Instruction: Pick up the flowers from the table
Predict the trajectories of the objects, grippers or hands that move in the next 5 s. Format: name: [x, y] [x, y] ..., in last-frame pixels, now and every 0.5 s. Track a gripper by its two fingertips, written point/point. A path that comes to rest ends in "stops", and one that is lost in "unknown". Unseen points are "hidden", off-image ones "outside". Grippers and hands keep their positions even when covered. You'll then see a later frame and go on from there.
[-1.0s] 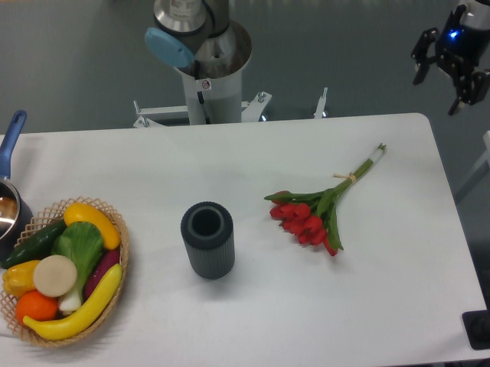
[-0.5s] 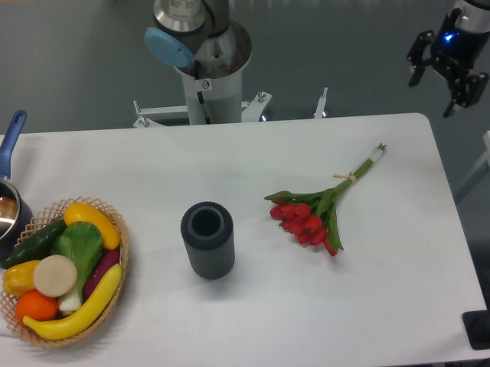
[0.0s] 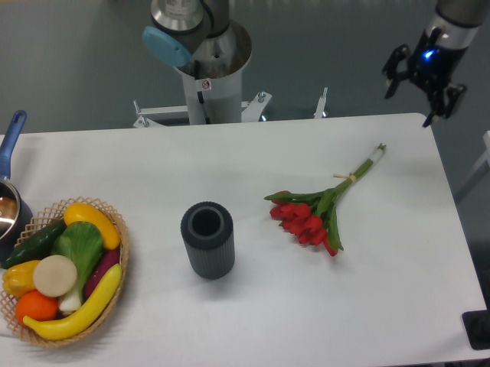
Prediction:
red tulip bouquet: [322, 205] [322, 205] [322, 205] [322, 205] [322, 205] [322, 205] [322, 204] [327, 203] [334, 200] [335, 187] [335, 173]
gripper: [424, 122]/[388, 97] [386, 160]/[353, 135] [363, 184]/[333, 158] [351, 199]/[322, 174] [347, 201]/[319, 176] [344, 205]/[317, 180] [339, 203]/[321, 188] [337, 200]/[329, 193] [354, 197]/[347, 191] [359, 201]/[349, 196] [343, 193]/[330, 187]

